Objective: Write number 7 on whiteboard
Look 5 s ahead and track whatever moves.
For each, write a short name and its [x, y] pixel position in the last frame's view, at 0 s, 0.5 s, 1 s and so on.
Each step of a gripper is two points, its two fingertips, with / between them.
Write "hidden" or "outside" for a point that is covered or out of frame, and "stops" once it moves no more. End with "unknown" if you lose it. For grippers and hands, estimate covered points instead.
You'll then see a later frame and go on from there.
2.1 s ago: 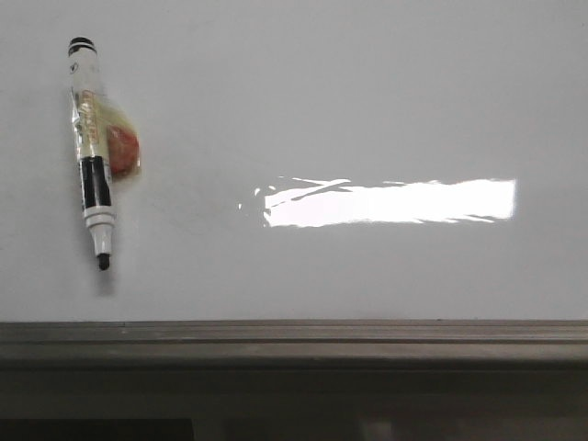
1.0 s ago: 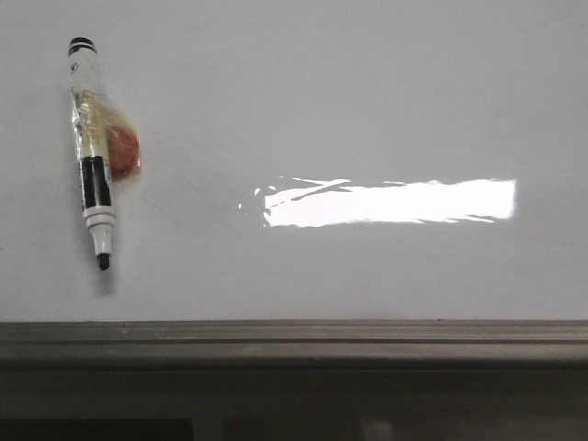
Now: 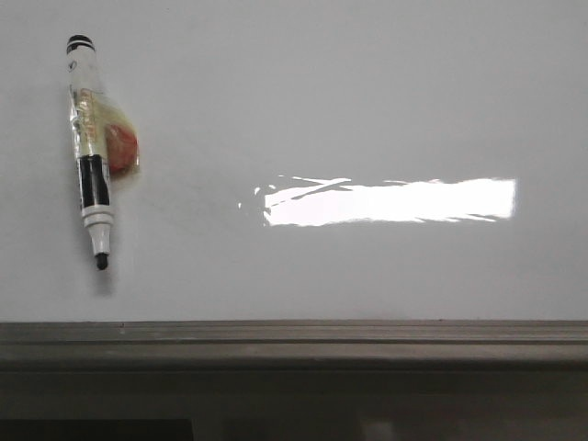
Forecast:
black marker with taped red magnet: [95, 148] [93, 146] [92, 145] [92, 145] [92, 145] [94, 145] [114, 153] [132, 130] [149, 133] [166, 142] [182, 151]
left gripper: outside outside outside outside [96, 147]/[37, 171] [136, 167]/[84, 186] [126, 208]/[96, 213] [126, 198]/[109, 186] [138, 209]/[123, 190] [154, 226]/[137, 203] [169, 242]/[152, 215]
right gripper: outside outside outside outside outside outside outside [417, 100]/[459, 94] [348, 96]/[393, 92] [262, 90]/[309, 89] [176, 85]/[226, 86]

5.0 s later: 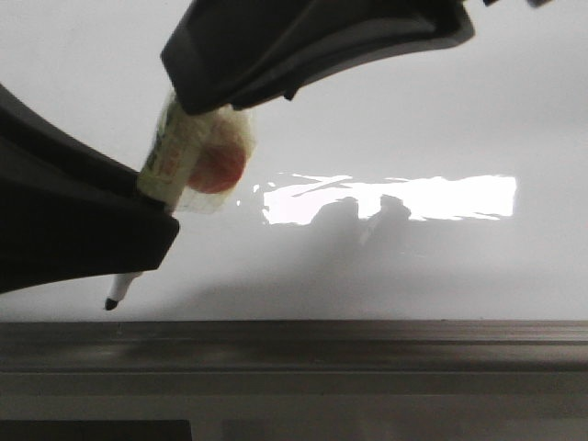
black marker with taped red magnet: [182, 151] [193, 93] [205, 35] [248, 6] [248, 39] [187, 86] [185, 86] [149, 92] [67, 140] [56, 147] [55, 149]
left gripper: [169, 242]/[152, 215] outside outside outside outside [121, 117]/[81, 81] [175, 197]/[143, 165] [145, 177]/[120, 154] [73, 199]/[48, 182] [72, 186]/[25, 201] [81, 171]/[18, 206]
right gripper: [176, 85]/[226, 86] outside outside outside outside [186, 7]/[232, 18] [185, 6]/[231, 17] [175, 0]/[238, 10] [151, 0]/[258, 15] [150, 0]/[257, 13] [149, 0]/[256, 10]

